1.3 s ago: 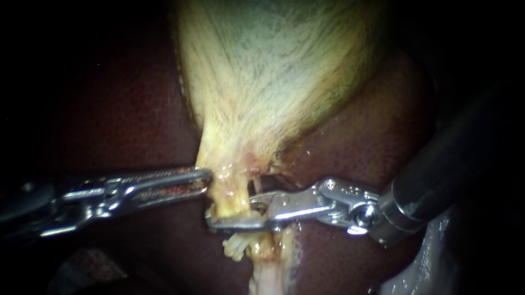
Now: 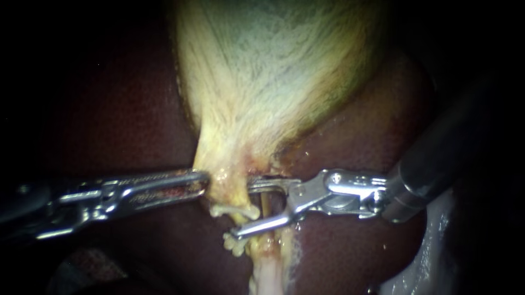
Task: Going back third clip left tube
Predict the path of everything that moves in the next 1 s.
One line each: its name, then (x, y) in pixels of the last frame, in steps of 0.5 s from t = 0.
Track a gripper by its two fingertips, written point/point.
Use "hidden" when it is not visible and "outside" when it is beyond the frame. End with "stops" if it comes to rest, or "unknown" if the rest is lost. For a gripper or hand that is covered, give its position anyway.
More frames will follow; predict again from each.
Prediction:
right gripper: (229, 185)/(233, 234) (280, 188)/(287, 234) (320, 162)/(325, 212)

